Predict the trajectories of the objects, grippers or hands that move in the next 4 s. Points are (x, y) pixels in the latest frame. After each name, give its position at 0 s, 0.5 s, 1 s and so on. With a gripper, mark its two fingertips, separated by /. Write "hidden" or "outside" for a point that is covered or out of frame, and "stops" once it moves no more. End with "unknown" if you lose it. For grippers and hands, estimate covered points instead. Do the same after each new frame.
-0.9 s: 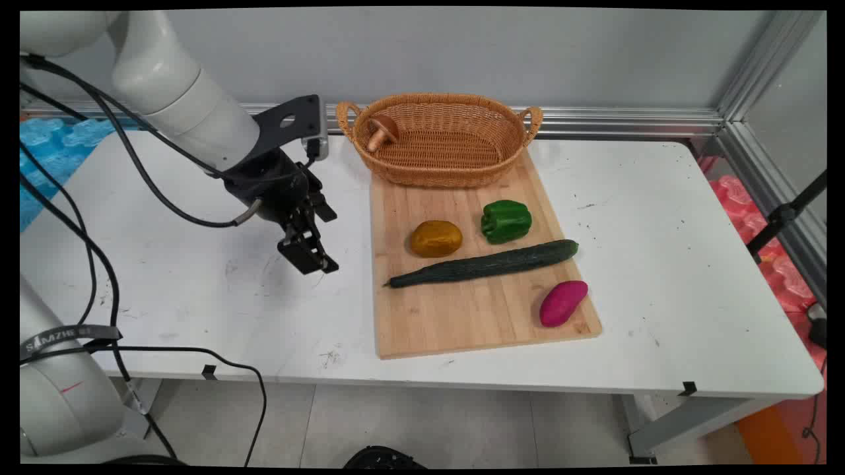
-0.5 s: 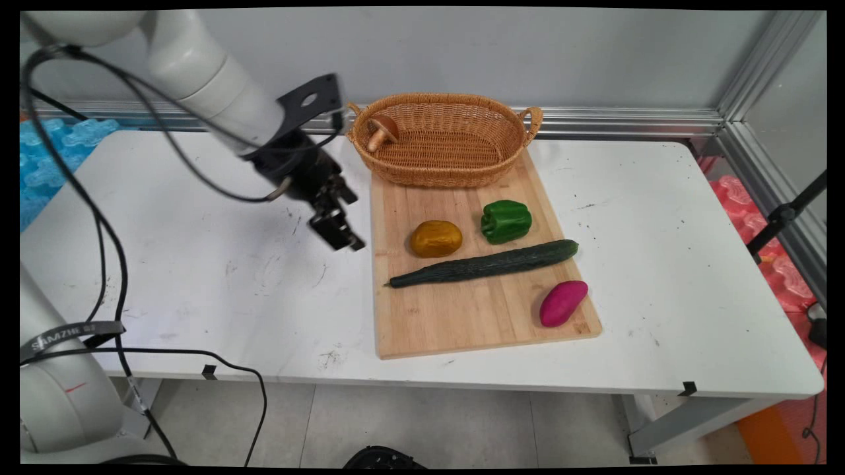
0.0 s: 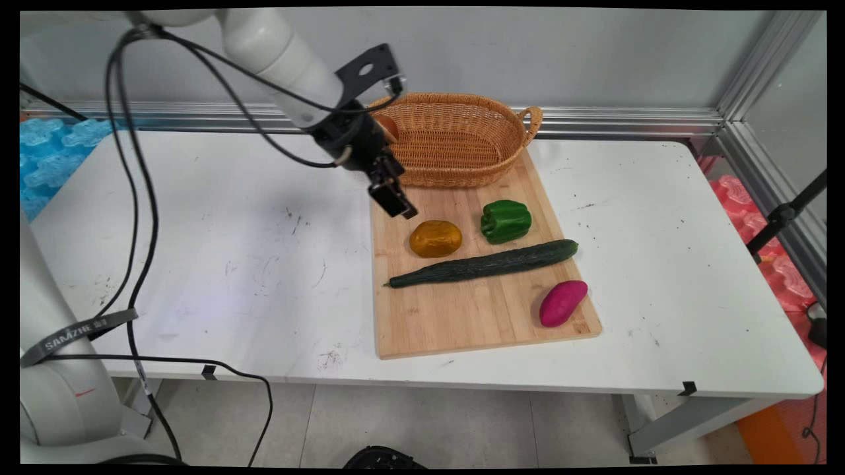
yellow-brown potato: (436, 239) (436, 239) (436, 238) (438, 235) (453, 206) (469, 173) (483, 119) (483, 106) (480, 111)
black robot gripper: (411, 214)/(399, 173) (427, 235)/(417, 194) (434, 244)/(424, 209) (441, 250)/(431, 221) (456, 220)/(447, 192) (472, 187)/(463, 160) (487, 134)/(477, 106) (487, 121)/(478, 93) (481, 125)/(474, 97)

